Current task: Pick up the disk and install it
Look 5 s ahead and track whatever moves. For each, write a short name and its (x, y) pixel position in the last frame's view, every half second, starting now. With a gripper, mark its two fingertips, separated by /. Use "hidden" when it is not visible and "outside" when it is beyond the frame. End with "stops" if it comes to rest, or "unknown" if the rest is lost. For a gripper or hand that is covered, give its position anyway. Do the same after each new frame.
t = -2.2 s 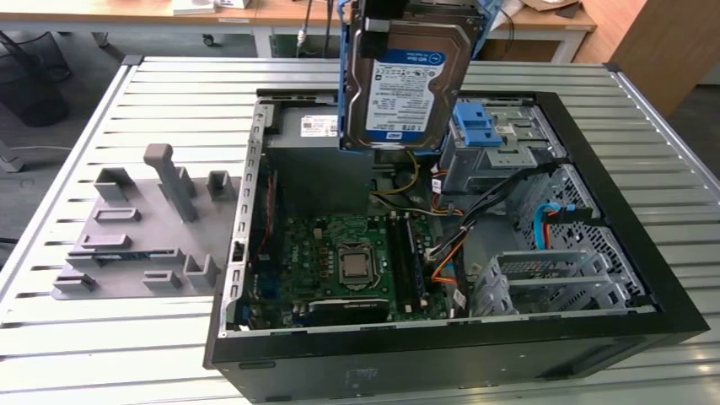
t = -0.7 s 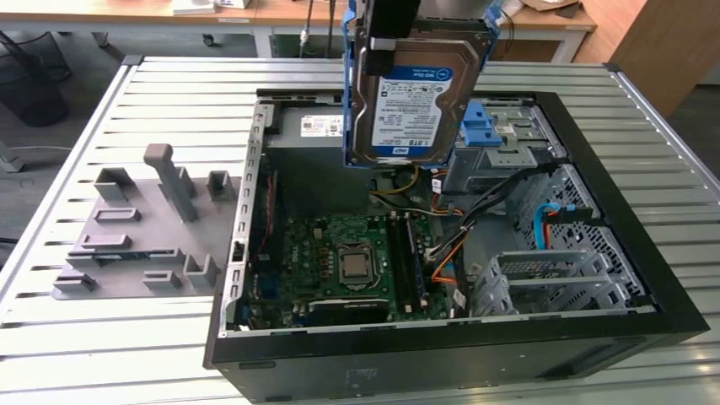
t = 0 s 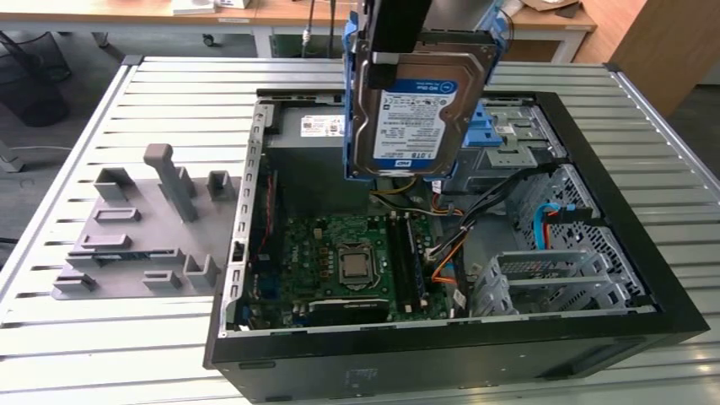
hard drive in blue caddy: (417, 106) (422, 108) (426, 113) (429, 120) (436, 125) (443, 129) (450, 134) (451, 139) (453, 143) (454, 148) (454, 150)
gripper: (375, 68)/(378, 88) (380, 70)/(383, 90) (382, 72)/(385, 93) (384, 82)/(387, 103) (385, 87)/(389, 109) (398, 88)/(402, 110) (408, 91)/(413, 113) (409, 96)/(413, 118) (410, 107)/(415, 130) stops

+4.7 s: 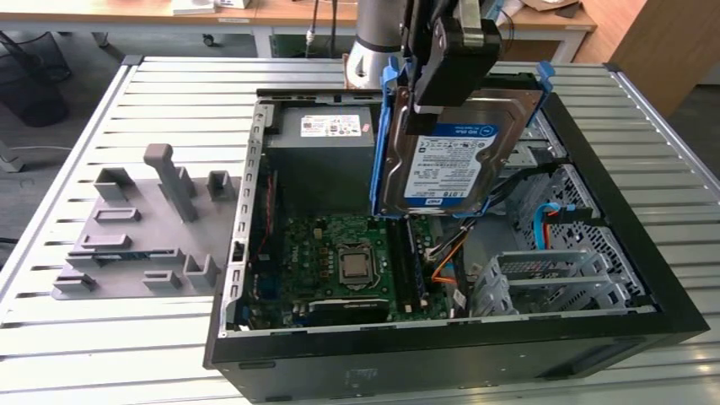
hard drive in blue caddy: (454, 150) (454, 150) (454, 150) (457, 153) (461, 160) (469, 165) (477, 169) (486, 174) (501, 178) (512, 184) (519, 194)
gripper: (411, 108)/(416, 132) (411, 108)/(416, 132) (411, 108)/(416, 132) (412, 113)/(417, 136) (417, 118)/(422, 143) (430, 119)/(436, 144) (435, 126)/(442, 150) (440, 133)/(447, 159) (458, 136)/(466, 162) (468, 142)/(477, 168) (474, 154)/(483, 181)

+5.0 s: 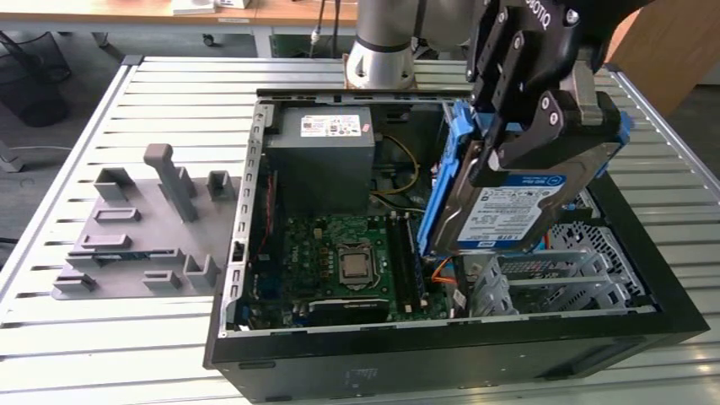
hard drive in blue caddy: (519, 194) (531, 200) (543, 207) (560, 213) (582, 215) (597, 217) (601, 218) (601, 220) (601, 222) stops
gripper: (474, 154)/(483, 181) (490, 158)/(500, 185) (504, 165)/(515, 193) (520, 171)/(532, 200) (547, 172)/(561, 200) (564, 173)/(579, 201) (568, 175)/(582, 203) (575, 178)/(590, 205) (574, 180)/(588, 207) stops

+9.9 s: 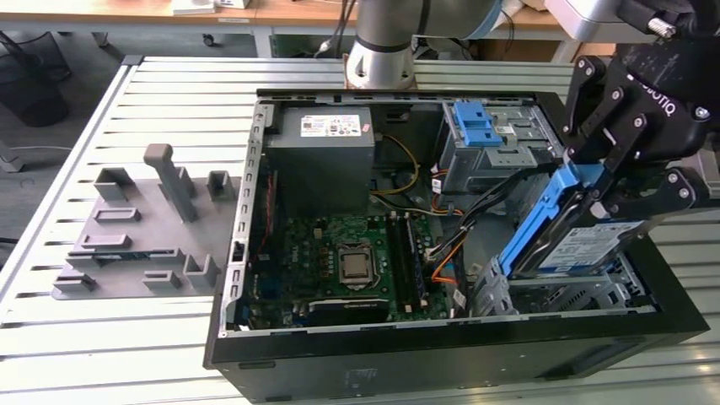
hard drive in blue caddy: (593, 233) (591, 234) (589, 236) (587, 238) (585, 240) (583, 243) (580, 246) (578, 248) (574, 251) (572, 255) (569, 258)
gripper: (564, 193)/(579, 220) (562, 197)/(576, 223) (561, 200)/(574, 226) (560, 203)/(573, 229) (559, 206)/(572, 232) (556, 210)/(569, 236) (554, 214)/(566, 240) (551, 218)/(563, 243) (548, 221)/(560, 247) (545, 226)/(556, 251) (542, 230)/(553, 255)

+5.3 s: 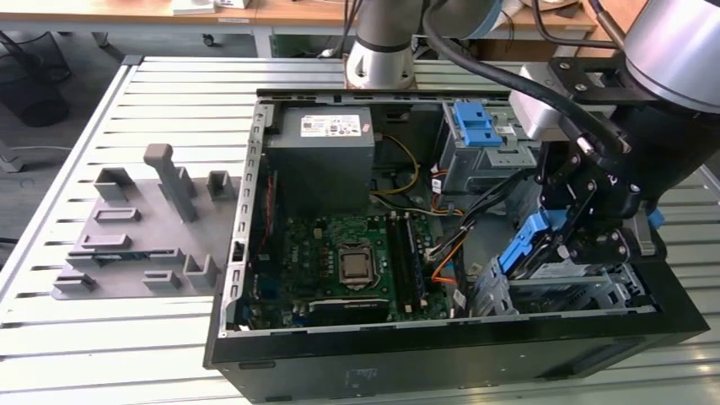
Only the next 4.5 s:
hard drive in blue caddy: (567, 260) (565, 262) (564, 265) (561, 267) (560, 268) (558, 270) stops
gripper: (540, 232)/(551, 257) (538, 235)/(549, 260) (536, 238)/(546, 263) (534, 241)/(544, 266) (532, 244)/(542, 269) (530, 246)/(540, 270) (529, 248)/(539, 272) stops

